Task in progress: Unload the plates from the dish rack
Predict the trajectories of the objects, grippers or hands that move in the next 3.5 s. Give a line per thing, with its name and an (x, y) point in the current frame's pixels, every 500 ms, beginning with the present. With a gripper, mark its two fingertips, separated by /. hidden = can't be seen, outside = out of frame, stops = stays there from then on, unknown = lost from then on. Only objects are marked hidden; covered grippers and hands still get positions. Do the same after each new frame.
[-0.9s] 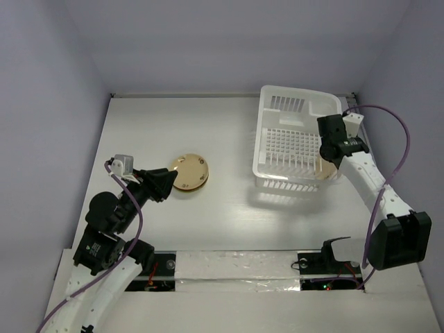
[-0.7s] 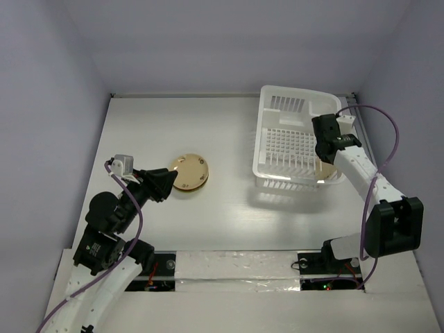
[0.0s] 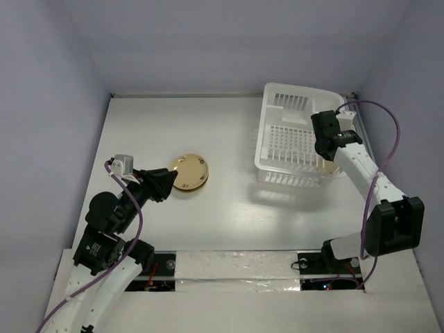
beige plate with black patch: (327, 160) (326, 161) hidden (223, 139) (200, 157) (189, 171) stops
left gripper: (178, 171)/(167, 169) (178, 171)/(167, 169) (178, 171)/(168, 169) (178, 168)/(163, 166) (178, 166)/(157, 164) (178, 165)/(154, 163) (175, 163)/(150, 162) (158, 149)/(132, 147)
right gripper: (321, 153)/(325, 155) (316, 153)/(321, 155) (309, 148)/(314, 149) (253, 143)/(255, 146) (215, 156)/(218, 159) (203, 166)/(211, 171) (230, 159)/(240, 176) (313, 155)/(321, 183)

